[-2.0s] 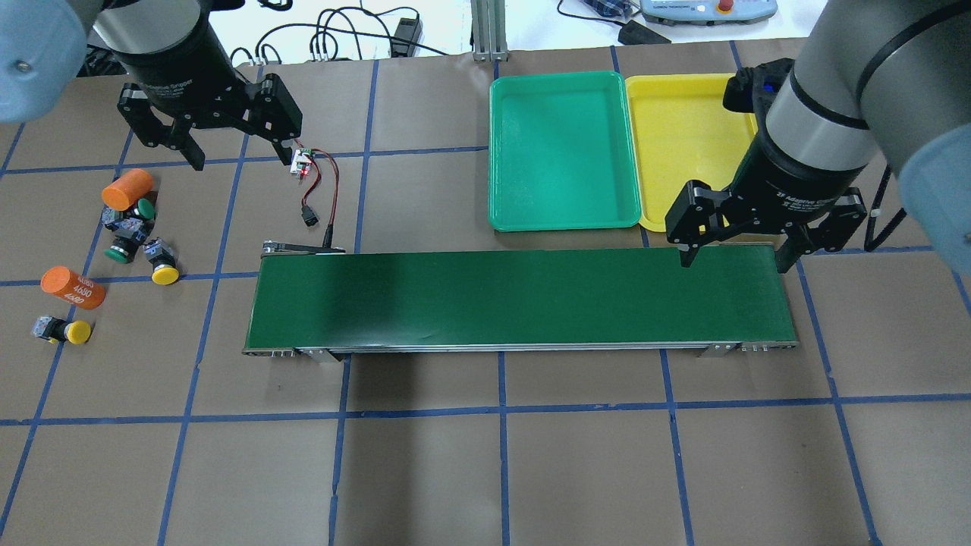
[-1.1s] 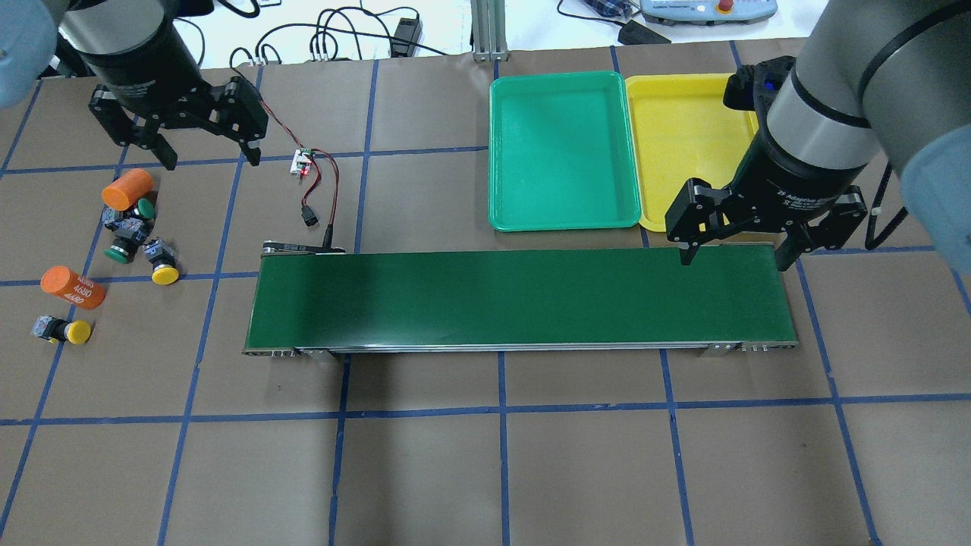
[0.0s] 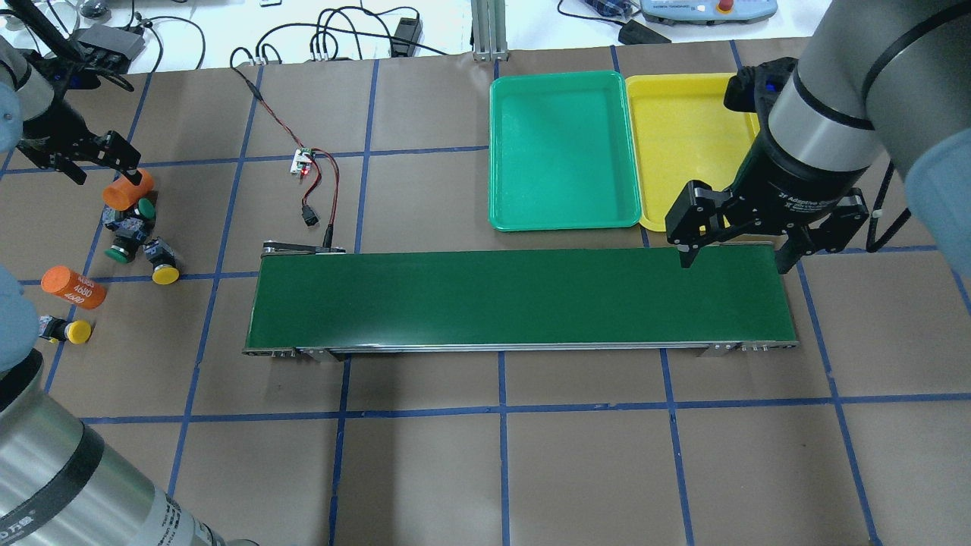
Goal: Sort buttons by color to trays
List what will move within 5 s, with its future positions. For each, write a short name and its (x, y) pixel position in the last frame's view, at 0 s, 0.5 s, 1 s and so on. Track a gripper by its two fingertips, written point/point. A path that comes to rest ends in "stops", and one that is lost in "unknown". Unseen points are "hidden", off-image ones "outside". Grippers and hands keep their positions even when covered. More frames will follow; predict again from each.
plain orange cylinder: (127, 188) (127, 188) (128, 188) (134, 188) (134, 188) (165, 211) (217, 239) (265, 269) (298, 291) (312, 303) (324, 305)
robot's left gripper: (86, 180)/(137, 180) (106, 177)/(150, 181) (116, 188)/(152, 190) (128, 194)/(150, 194) (125, 195)/(150, 190) (156, 215)/(180, 214) (217, 236)/(228, 250) (263, 258)/(265, 280) (301, 285)/(304, 309) (309, 276)/(318, 313) (229, 238)/(254, 270)
robot's right gripper: (687, 260)/(775, 266) (686, 261)/(774, 267) (685, 265)/(772, 271) (686, 270)/(774, 276) (685, 269)/(773, 275) (685, 270)/(772, 276) (685, 278)/(772, 284) stops

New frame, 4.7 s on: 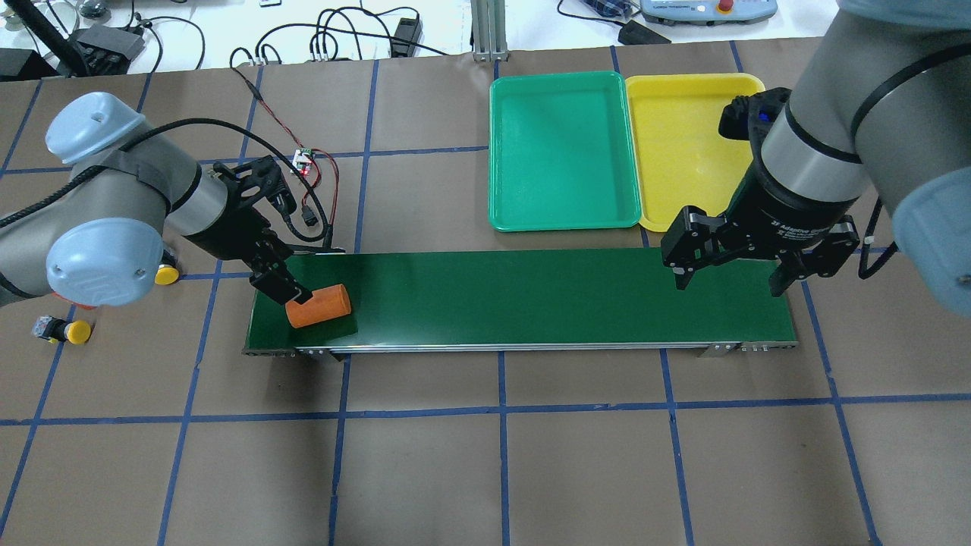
plain orange cylinder: (319, 306) (328, 304) (340, 302) (353, 301) (364, 300) (377, 300) (389, 300) (400, 300) (411, 299) (423, 299) (434, 299)
orange cylinder with white print: (73, 287) (73, 287) (73, 287) (73, 287) (73, 287) (73, 287) (73, 287) (73, 287) (73, 287) (67, 285) (97, 273)
robot's left gripper: (290, 259)/(307, 298) (156, 226)/(186, 249) (52, 226)/(89, 240) (3, 231)/(46, 238) outside/(33, 237) outside/(37, 243) outside/(33, 259) (23, 276)/(64, 273) (38, 289)/(78, 284) (50, 293)/(75, 290) (54, 270)/(78, 266)

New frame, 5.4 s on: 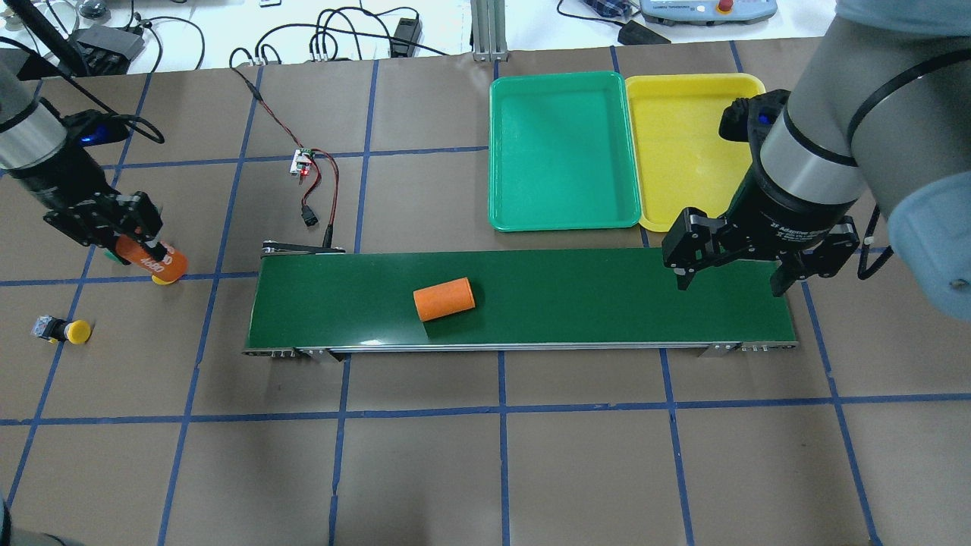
plain orange cylinder: (443, 299) (455, 299) (467, 299) (479, 298) (491, 297) (502, 297) (512, 297) (523, 297) (531, 297) (542, 296) (556, 296)
orange cylinder with white print: (150, 256) (217, 274) (264, 289) (280, 290) (290, 289) (300, 288) (312, 288) (323, 288) (331, 288) (341, 287) (354, 287)
robot's left gripper: (133, 261)/(161, 258) (225, 289)/(256, 287) (254, 298)/(286, 295) (261, 297)/(293, 294) (233, 253)/(286, 246) (141, 224)/(201, 208) (74, 237)/(129, 216) (64, 242)/(114, 219) (68, 251)/(115, 228) (77, 259)/(123, 239) (87, 259)/(131, 252)
robot's right gripper: (685, 282)/(771, 288) (686, 278)/(772, 285) (684, 271)/(770, 278) (692, 284)/(782, 290) (681, 273)/(770, 280) (673, 272)/(758, 280) (666, 267)/(751, 276) (678, 267)/(764, 278) (695, 271)/(783, 279) (695, 263)/(783, 270) (696, 261)/(784, 268)

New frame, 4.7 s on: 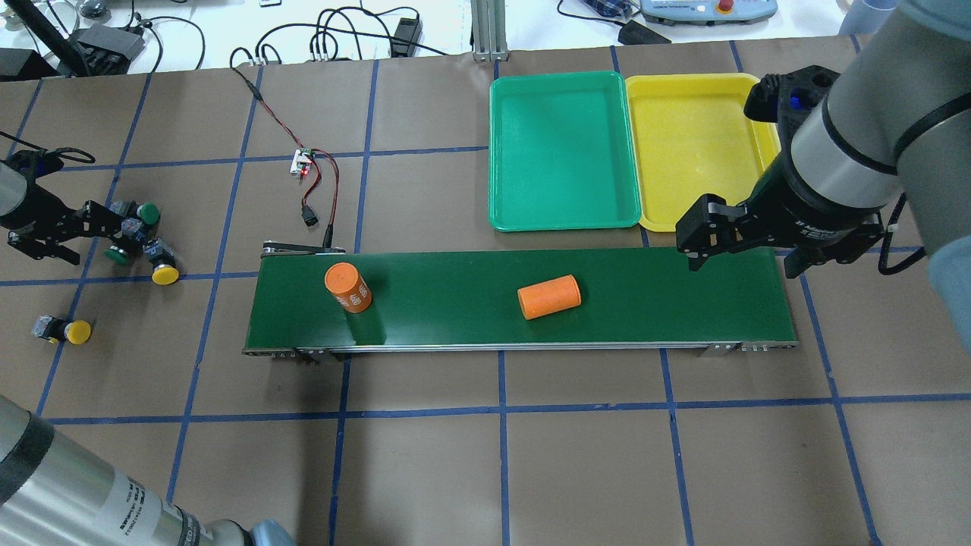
plain orange cylinder: (549, 296) (561, 296) (573, 296) (584, 296) (596, 296) (607, 296) (619, 296) (631, 296) (642, 296) (654, 296) (666, 296)
orange cylinder with white print: (347, 287) (359, 287) (371, 287) (383, 287) (394, 287) (405, 287) (416, 287) (428, 287) (439, 287) (451, 287) (463, 286)
green push button: (127, 240) (127, 240) (127, 240) (126, 242) (125, 245) (189, 260) (272, 277) (306, 283) (319, 285) (330, 285) (341, 285)
robot's left gripper: (82, 260)/(128, 245) (90, 258)/(132, 255) (96, 253)/(134, 258) (113, 256)/(130, 259) (107, 258)/(123, 259) (168, 281)/(189, 279) (274, 301)/(298, 294) (296, 308)/(323, 299) (253, 276)/(307, 257) (156, 216)/(209, 195) (121, 219)/(167, 200)

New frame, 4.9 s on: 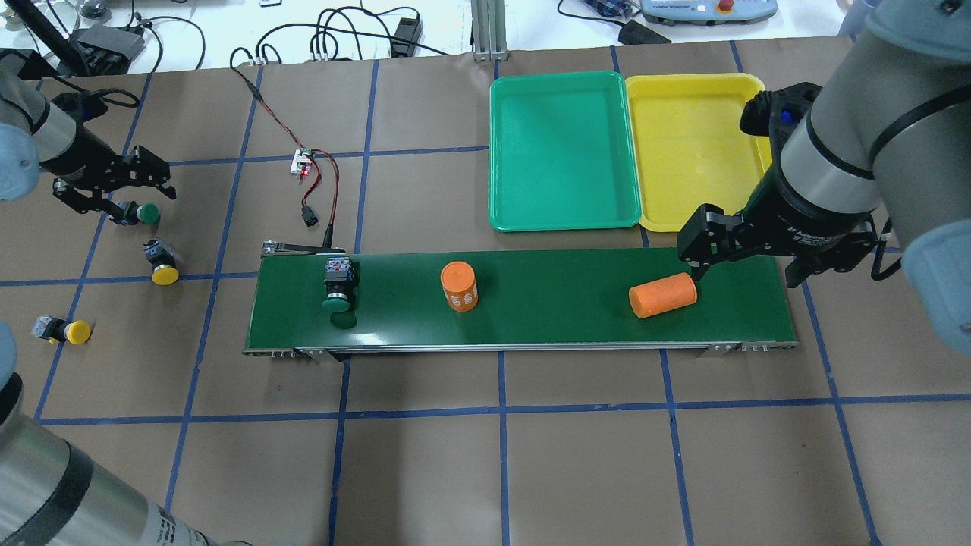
plain orange cylinder: (663, 296) (674, 296) (685, 295) (697, 294) (707, 294) (717, 294) (729, 294) (745, 293) (758, 293) (771, 293) (788, 293)
orange cylinder with white print: (460, 287) (471, 285) (482, 285) (493, 285) (503, 285) (514, 285) (525, 285) (540, 285) (553, 284) (565, 284) (578, 284)
green push button: (338, 285) (350, 285) (360, 284) (370, 284) (380, 284) (389, 284) (400, 284) (414, 284) (426, 283) (439, 282) (451, 282)
yellow push button: (161, 262) (161, 262) (161, 262) (161, 262) (161, 262) (161, 262) (161, 262) (161, 262) (155, 261) (167, 244) (226, 235)
robot's left gripper: (126, 214)/(174, 195) (119, 226)/(164, 208) (130, 230)/(174, 212) (127, 234)/(172, 215) (128, 238)/(173, 219) (132, 242)/(177, 222) (139, 250)/(184, 230) (144, 274)/(187, 255) (153, 266)/(170, 259) (152, 250)/(170, 243) (227, 226)/(246, 223)

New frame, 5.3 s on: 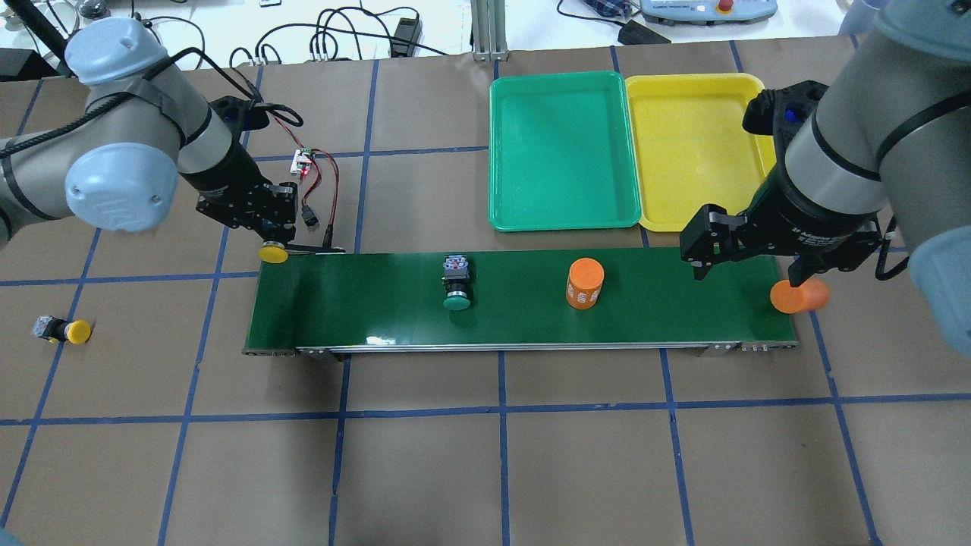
plain orange cylinder: (800, 294) (823, 284) stops
orange cylinder with white print: (584, 284) (598, 283) (612, 282) (624, 282) (638, 282) (650, 282) (659, 282) (676, 282) (689, 281) (701, 281) (714, 281)
green push button: (457, 282) (469, 282) (482, 282) (493, 282) (506, 281) (518, 281) (527, 281) (543, 281) (554, 281) (566, 281) (579, 281)
yellow push button: (273, 238) (306, 250) (326, 260) (334, 279) (345, 290) (357, 288) (367, 288) (382, 288) (395, 288) (406, 288) (417, 288)
robot's left gripper: (272, 237)/(292, 235) (316, 250)/(336, 248) (332, 259)/(352, 257) (331, 277)/(350, 276) (321, 285)/(360, 283) (246, 239)/(302, 234) (104, 237)/(158, 227) (77, 188)/(120, 198) (83, 163)/(116, 181) (104, 178)/(134, 195) (100, 193)/(141, 191)
robot's right gripper: (701, 271)/(788, 277) (701, 271)/(788, 278) (701, 271)/(788, 277) (701, 271)/(788, 277) (701, 270)/(789, 276) (703, 262)/(790, 268) (701, 264)/(787, 271) (690, 258)/(775, 266) (660, 248)/(739, 254) (599, 240)/(668, 245) (568, 253)/(630, 257)

